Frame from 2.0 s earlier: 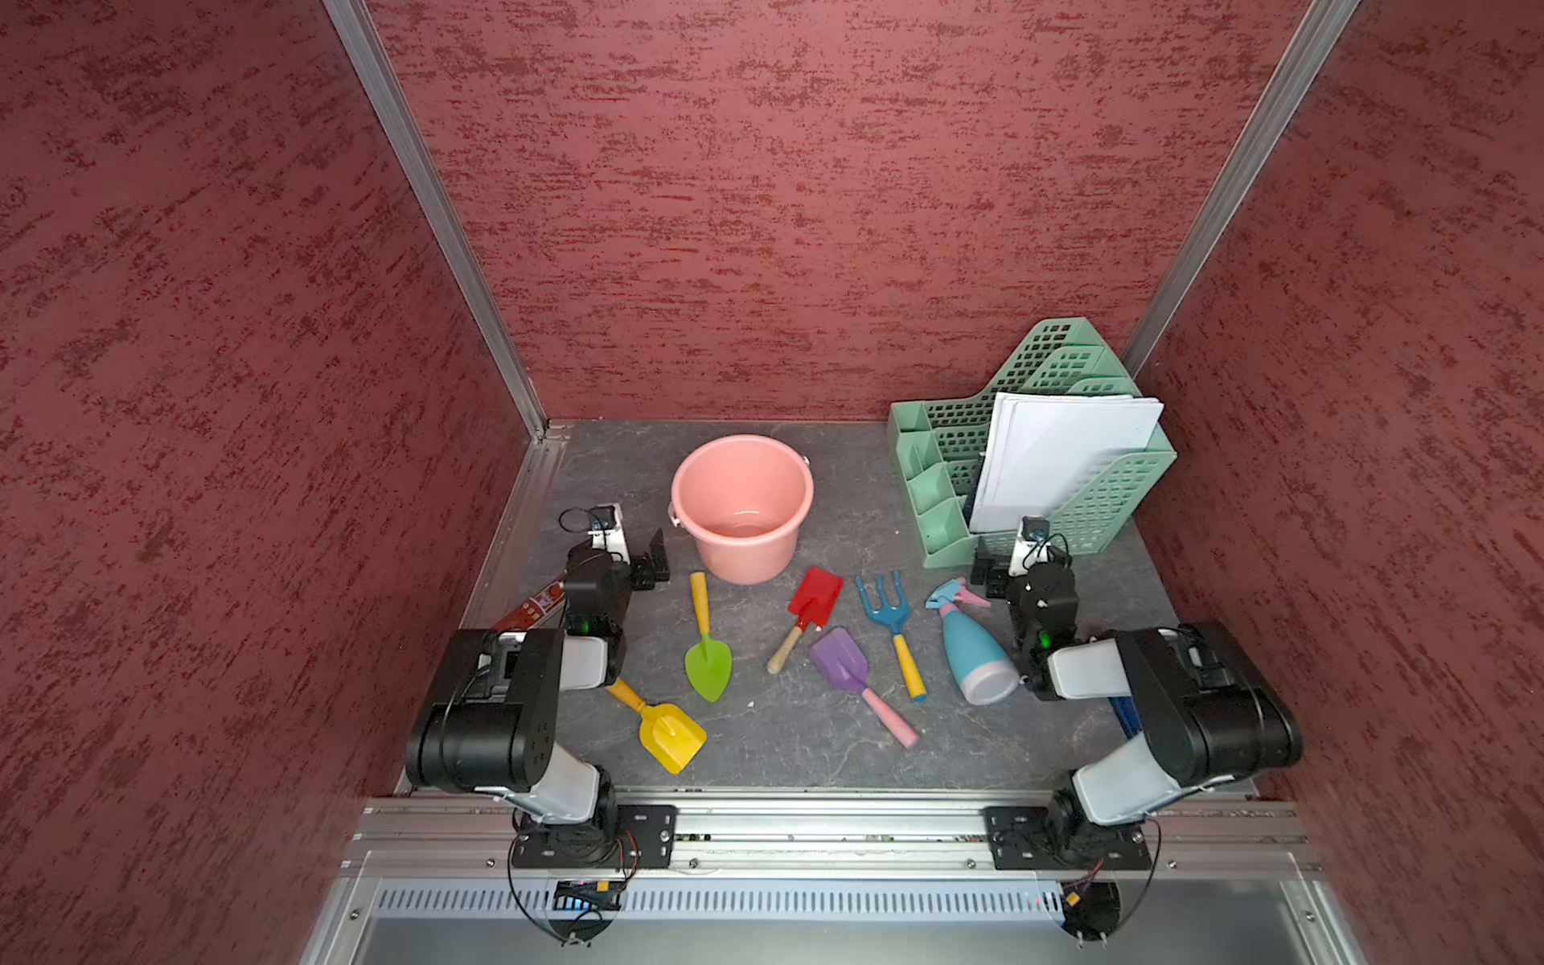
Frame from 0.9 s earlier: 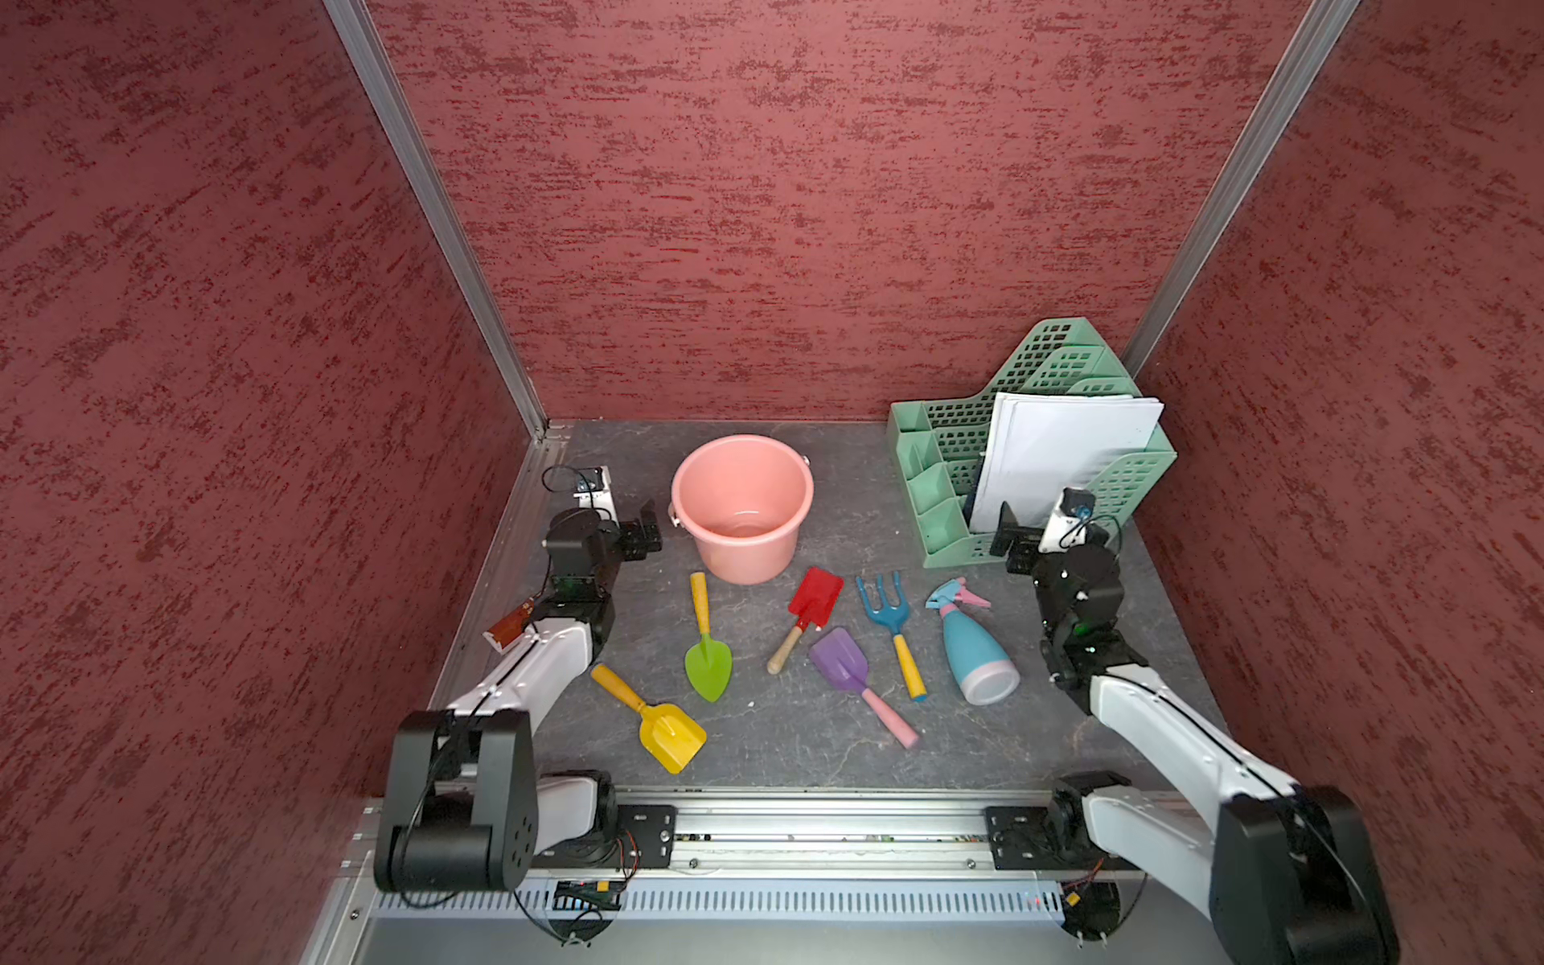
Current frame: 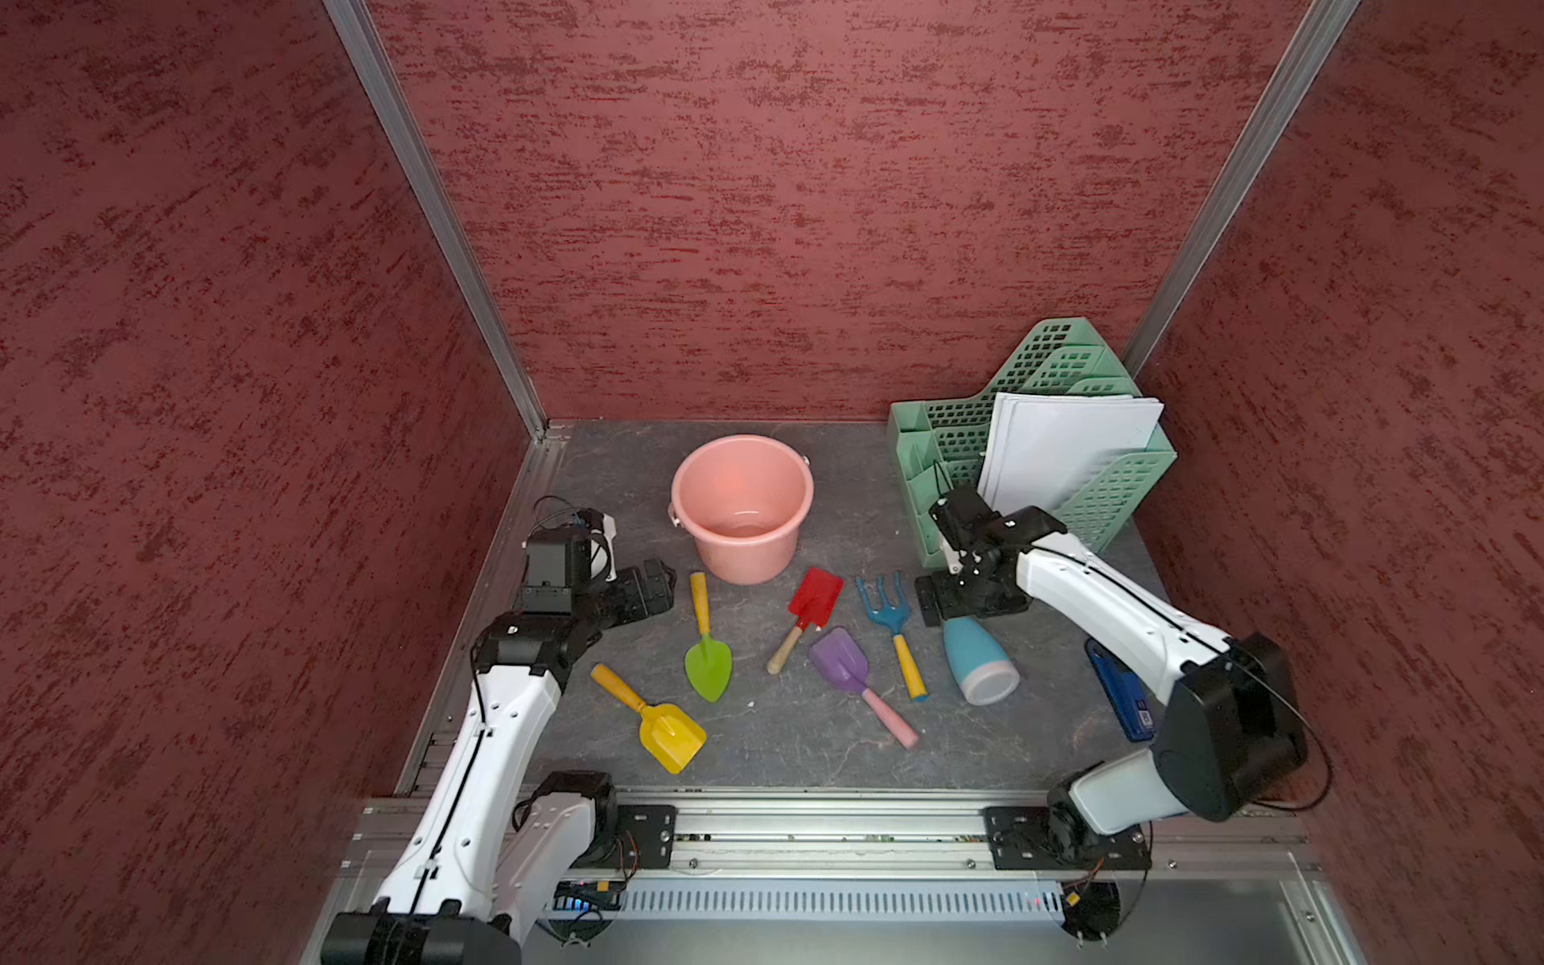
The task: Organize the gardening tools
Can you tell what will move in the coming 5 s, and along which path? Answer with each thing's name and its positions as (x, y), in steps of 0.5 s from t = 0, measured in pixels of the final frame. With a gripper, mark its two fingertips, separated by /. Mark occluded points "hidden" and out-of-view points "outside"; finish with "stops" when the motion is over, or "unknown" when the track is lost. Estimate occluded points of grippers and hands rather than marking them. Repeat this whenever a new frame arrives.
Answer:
blue spray bottle: (972, 644) (972, 644) (972, 644) (966, 649) (954, 631) (912, 566) (868, 501) (867, 469) stops
robot's right gripper: (927, 616)/(987, 607) (924, 618)/(971, 608) (926, 615)/(962, 609) (934, 617)/(951, 615) (929, 600)/(947, 598) (889, 517)/(908, 515) (834, 456)/(851, 451) (857, 427)/(873, 427) (858, 427)/(874, 427) (846, 441)/(877, 439) (835, 448)/(885, 442)

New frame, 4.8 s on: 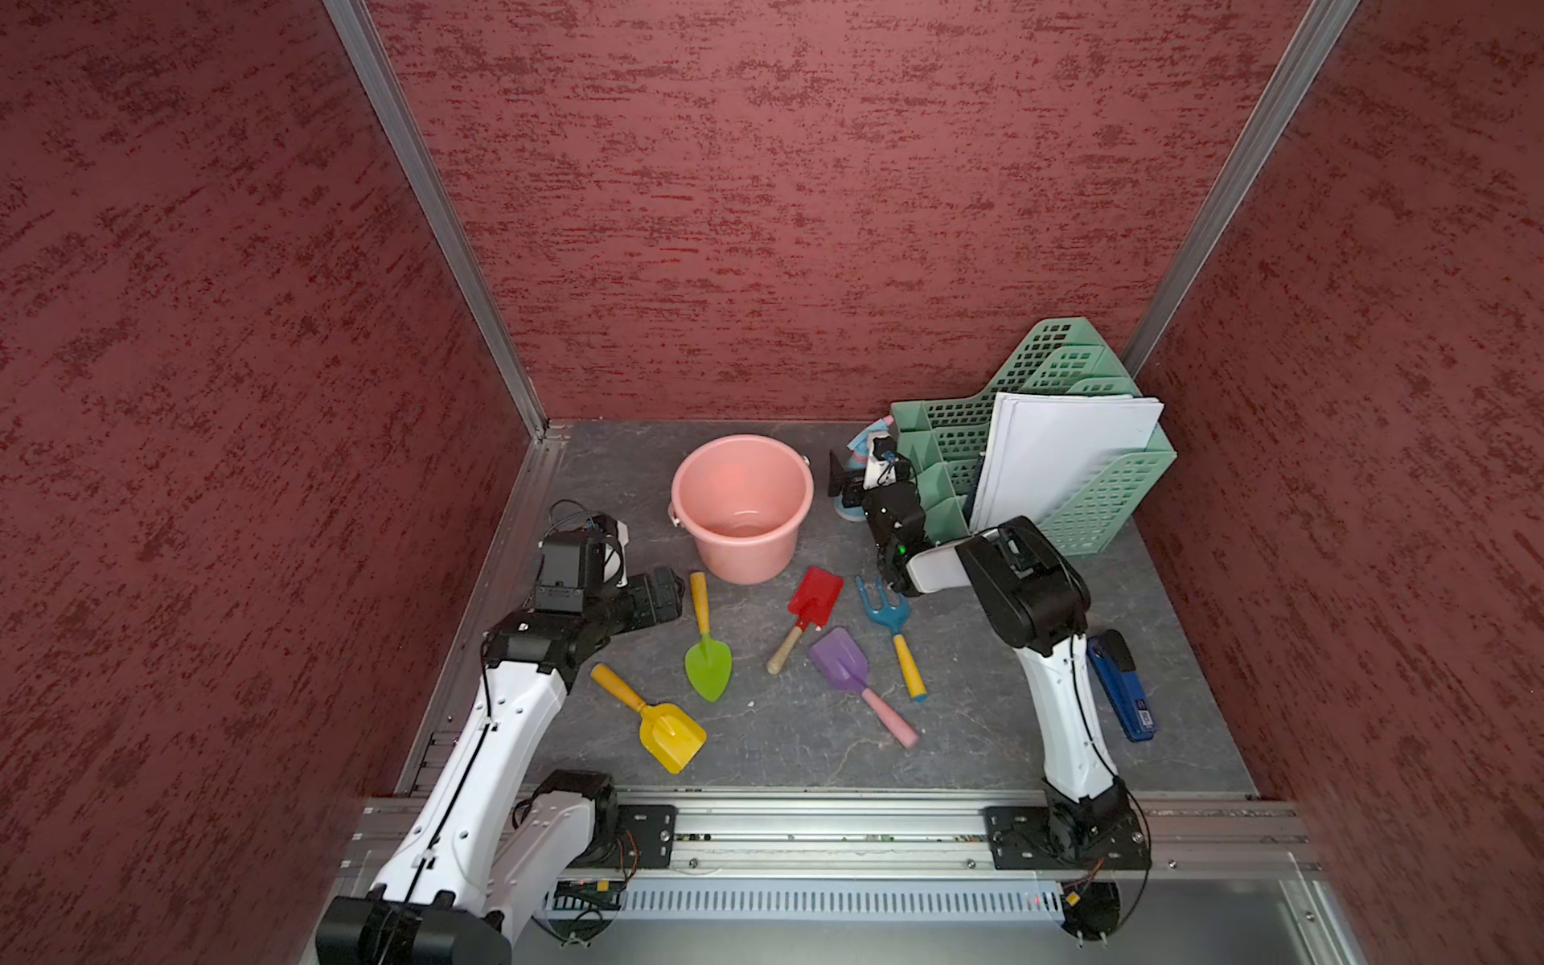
blue spray bottle: (861, 468) (868, 468) (834, 482) (815, 490) (815, 490) (815, 490) (815, 490) (815, 490) (815, 490) (826, 503) (847, 529)
robot's right gripper: (834, 451)/(884, 445) (837, 444)/(890, 437) (840, 456)/(893, 451) (824, 434)/(877, 426) (827, 428)/(874, 417) (820, 475)/(864, 465) (847, 535)/(892, 525) (820, 419)/(867, 406) (810, 465)/(852, 452) (819, 482)/(857, 469) (847, 528)/(890, 518)

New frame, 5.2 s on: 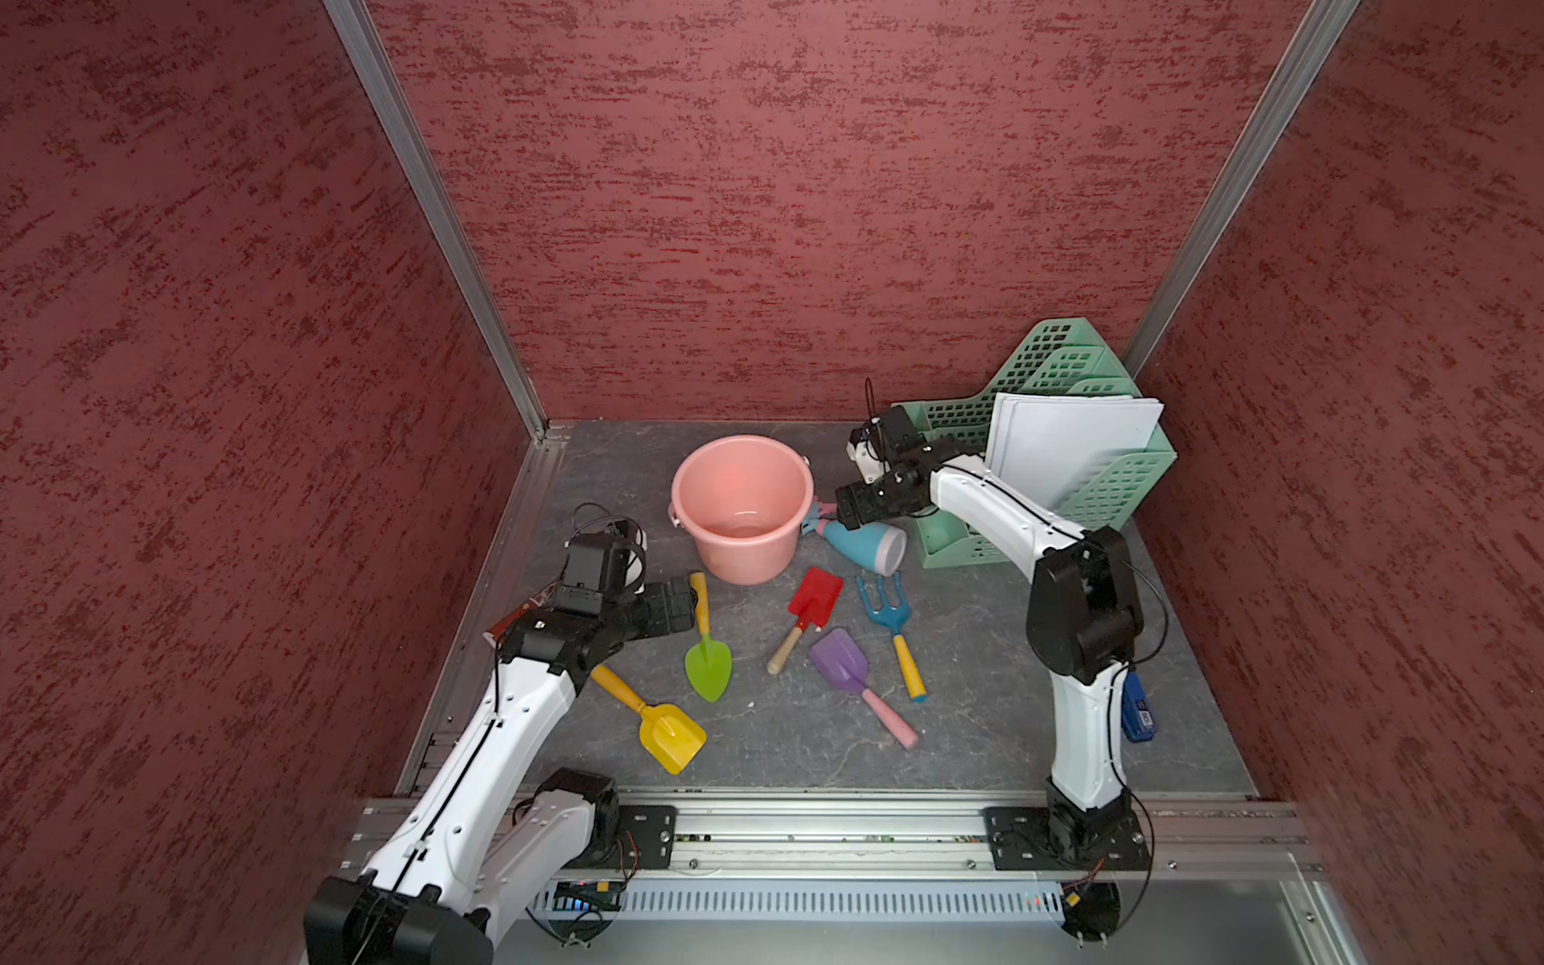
blue spray bottle: (856, 540) (856, 540) (858, 541) (865, 541) (873, 536) (876, 534) (873, 534) (860, 520) (843, 478) (838, 451) (835, 457)
robot's right gripper: (842, 515)/(886, 503) (827, 517)/(863, 500) (805, 525)/(836, 505) (824, 534)/(852, 514) (835, 523)/(867, 506) (840, 522)/(865, 505) (841, 520)/(854, 511) (826, 495)/(839, 489) (822, 444)/(838, 440) (829, 408)/(845, 405) (828, 426)/(844, 422)

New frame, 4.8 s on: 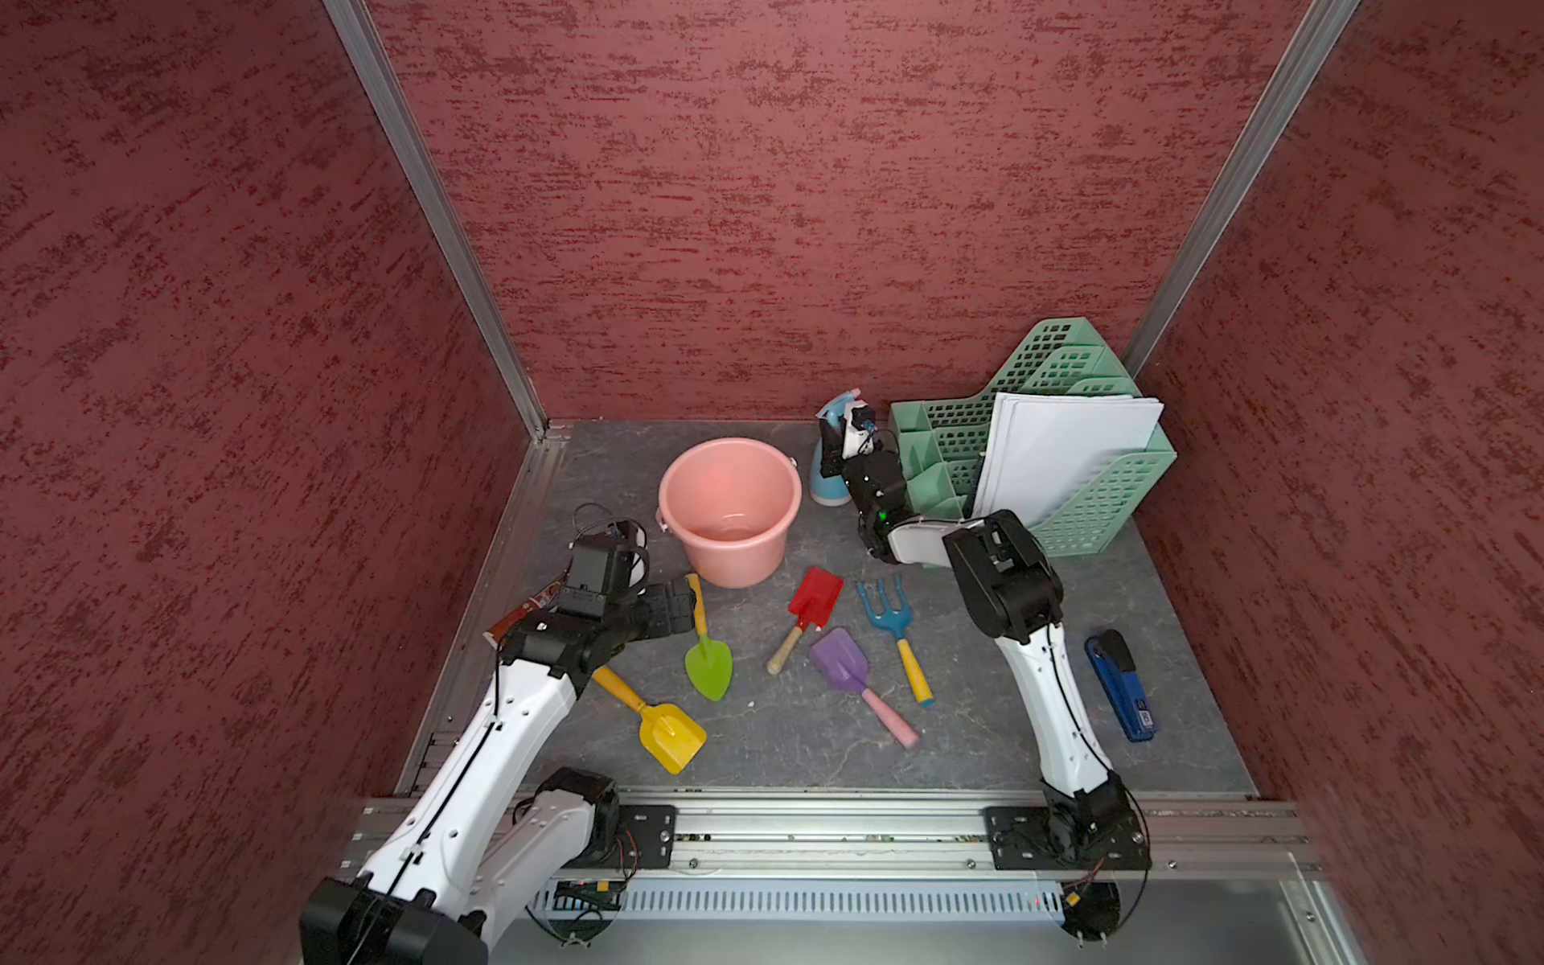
blue rake with yellow handle: (898, 634) (898, 634) (898, 634) (898, 634) (898, 634) (898, 634) (890, 636) (887, 609) (846, 548) (795, 500) (777, 494)
robot's left gripper: (633, 606)/(694, 598) (632, 604)/(694, 596) (632, 603)/(694, 596) (624, 613)/(687, 601) (623, 629)/(687, 612) (634, 632)/(696, 615) (637, 633)/(698, 615) (644, 629)/(704, 613) (716, 599)/(763, 600) (763, 564)/(797, 577) (768, 559)/(791, 568)
robot's right gripper: (827, 417)/(843, 414) (825, 441)/(850, 435) (821, 461)/(871, 449) (835, 469)/(892, 460) (866, 585)/(924, 578) (880, 647)/(921, 642) (885, 656)/(902, 654) (887, 641)/(899, 640) (846, 549)/(857, 547) (779, 517)/(787, 514) (765, 520)/(773, 516)

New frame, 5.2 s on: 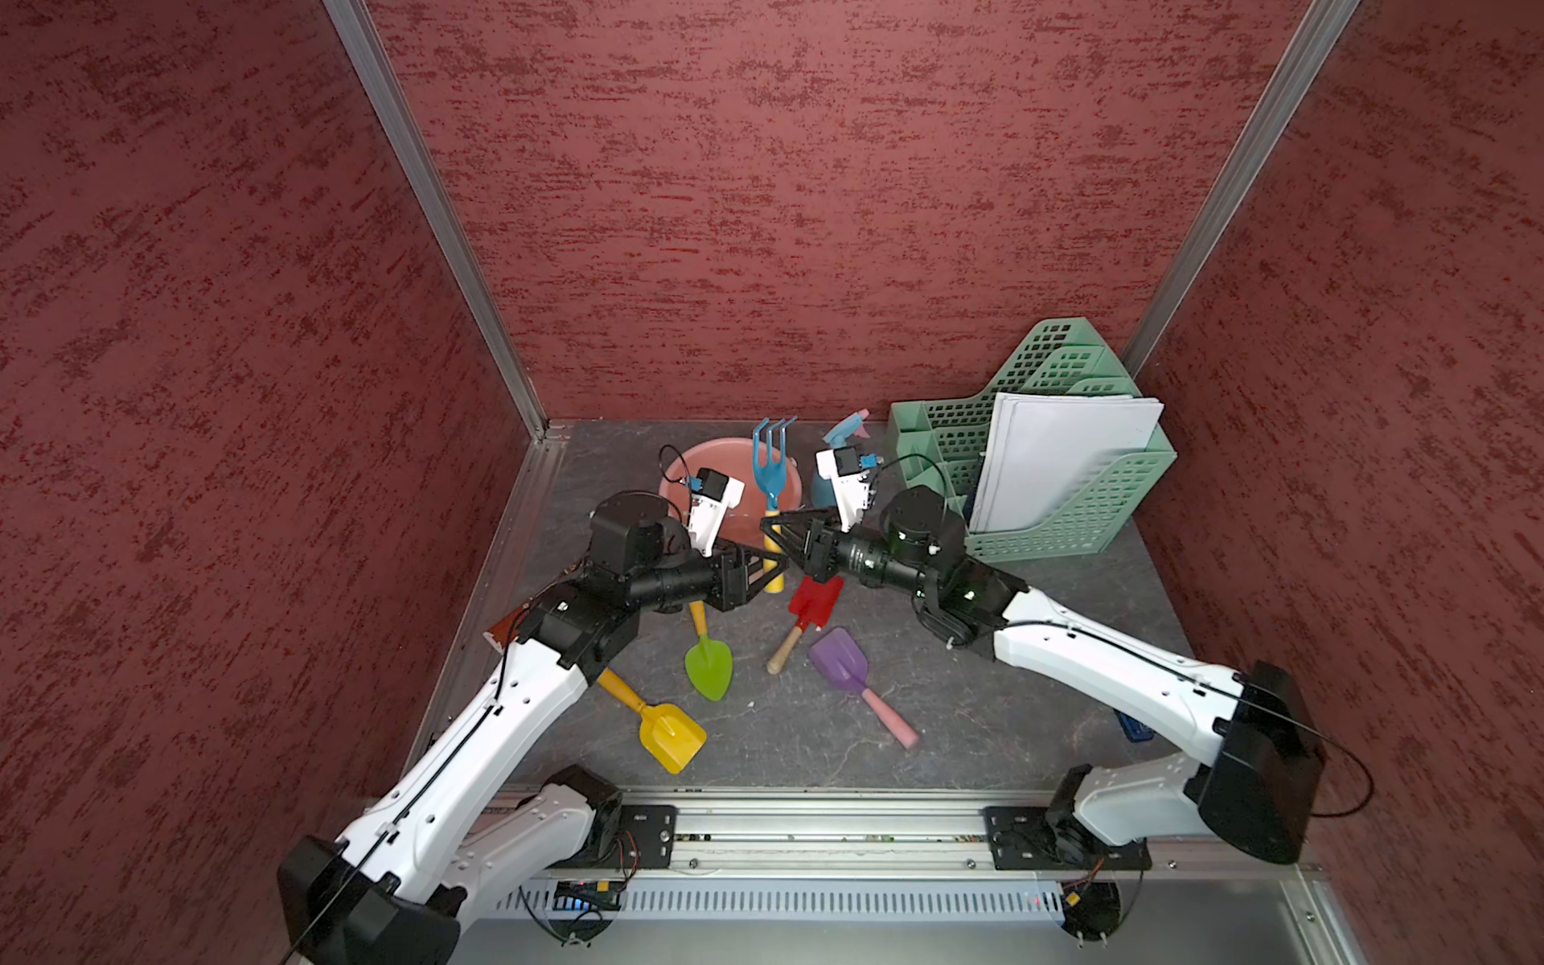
blue rake with yellow handle: (772, 499) (765, 495) (731, 451) (733, 455) (739, 492) (745, 513) stops
purple shovel with pink handle: (861, 685) (861, 685) (861, 685) (861, 685) (861, 685) (861, 685) (861, 685) (864, 683) (855, 643) (810, 531) (790, 495)
robot's left gripper: (772, 557)/(787, 562) (769, 550)/(779, 554) (731, 489)/(744, 492) (728, 481)/(741, 484) (714, 483)/(761, 497) (698, 486)/(754, 501) (686, 532)/(744, 547) (685, 541)/(742, 556) (695, 551)/(749, 567) (742, 569)/(780, 594) (763, 572)/(790, 593)
robot's right gripper: (762, 524)/(769, 520) (752, 528)/(777, 516) (779, 520)/(822, 501) (794, 538)/(842, 522) (812, 586)/(863, 569) (837, 678)/(890, 655) (855, 715)/(892, 696) (870, 713)/(880, 708) (859, 667)/(871, 662) (792, 558)/(804, 554) (765, 527)/(775, 524)

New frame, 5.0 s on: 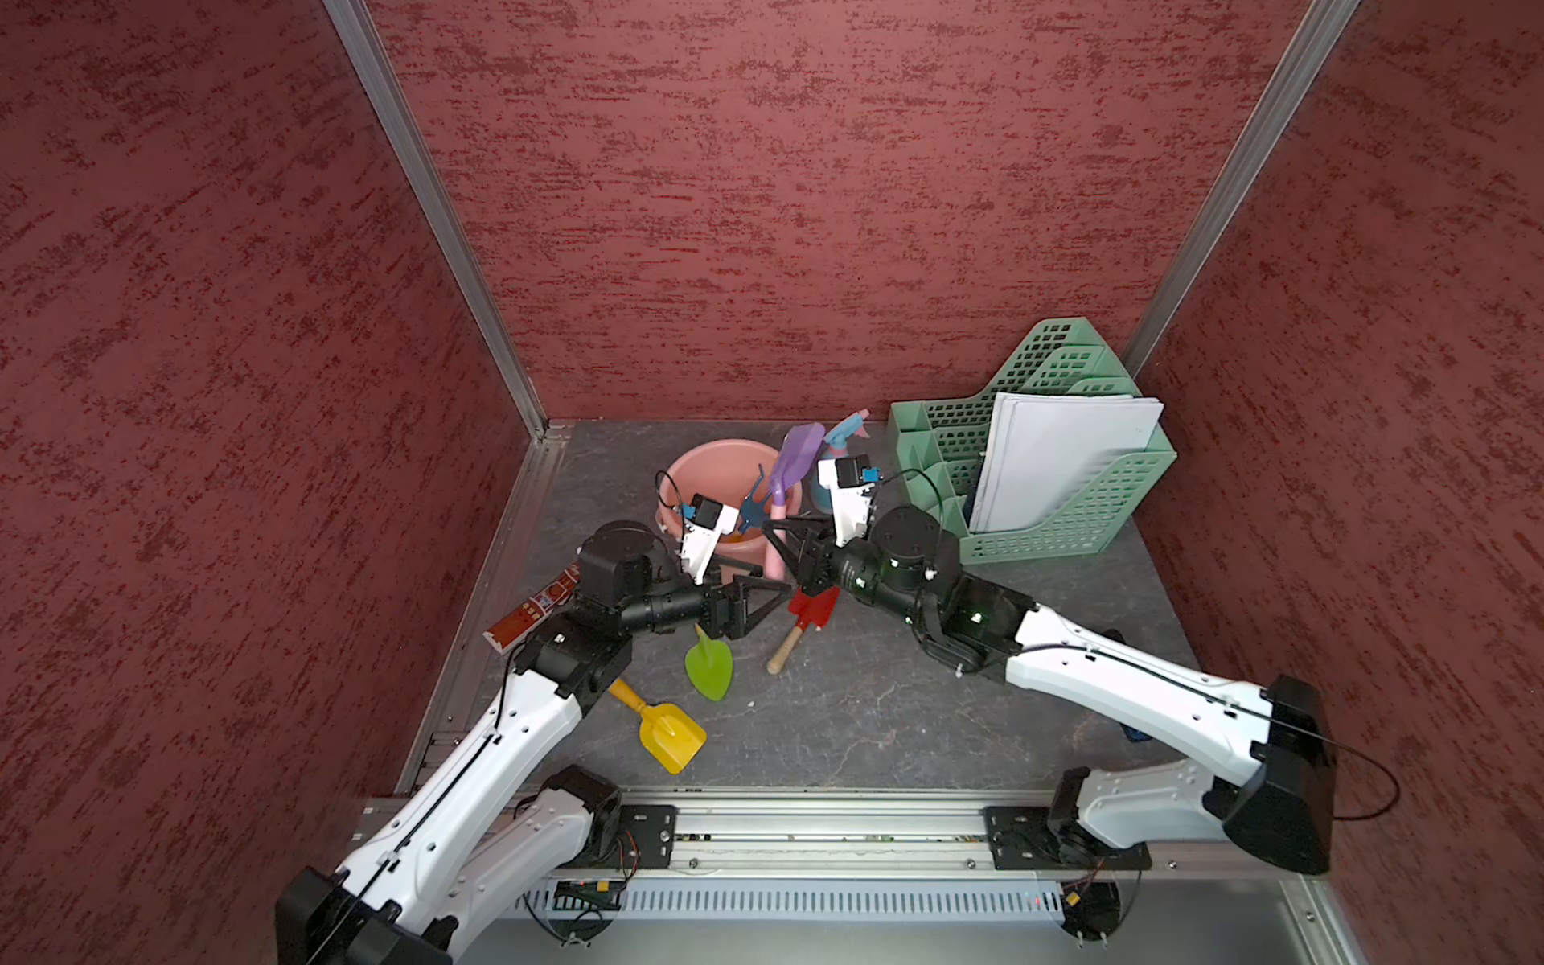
purple shovel with pink handle: (789, 492) (774, 497) (761, 486) (736, 451) (740, 491) (741, 507) stops
robot's left gripper: (763, 571)/(789, 591) (770, 561)/(780, 568) (753, 544)/(763, 549) (732, 486)/(744, 489) (708, 472)/(757, 485) (693, 481)/(752, 488) (623, 605)/(687, 580) (605, 698)/(659, 655) (599, 706)/(639, 669) (615, 694)/(629, 681) (614, 678)/(625, 666)
robot's right gripper: (764, 528)/(774, 524) (753, 537)/(763, 533) (757, 547)/(801, 529) (770, 554)/(821, 534) (767, 560)/(820, 540) (771, 570)/(825, 550) (779, 587)/(833, 565) (793, 593)/(848, 571) (795, 592)/(849, 570) (796, 591)/(850, 569) (789, 604)/(840, 581)

